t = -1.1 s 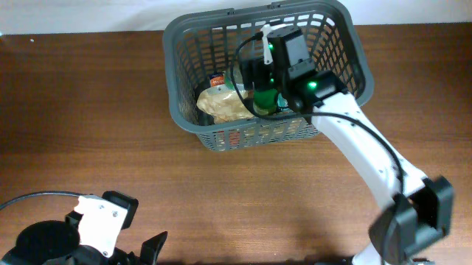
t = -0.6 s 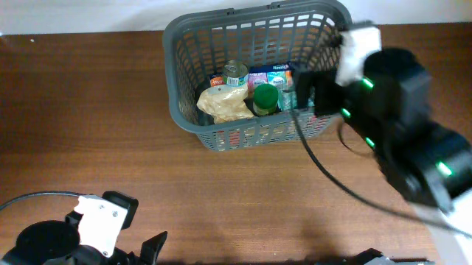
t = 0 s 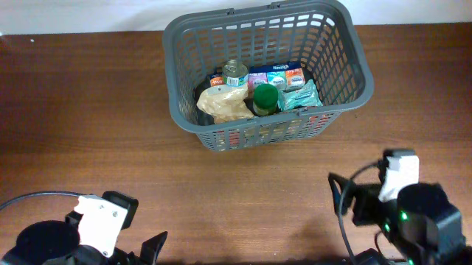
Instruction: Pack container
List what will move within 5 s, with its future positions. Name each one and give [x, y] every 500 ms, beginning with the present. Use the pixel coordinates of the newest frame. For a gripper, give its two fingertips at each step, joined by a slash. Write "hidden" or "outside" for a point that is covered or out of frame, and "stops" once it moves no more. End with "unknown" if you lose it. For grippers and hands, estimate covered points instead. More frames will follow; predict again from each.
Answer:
robot's left gripper: [118, 214]/[166, 236] [118, 214]/[166, 236] [118, 214]/[166, 236] [118, 214]/[166, 236] [118, 214]/[166, 236] [118, 214]/[166, 236] [115, 149]/[169, 165] [138, 170]/[180, 177] [150, 175]/[188, 182] stops
robot's right gripper: [332, 177]/[375, 175] [341, 192]/[386, 190] [329, 176]/[371, 168] [311, 175]/[348, 166] stops

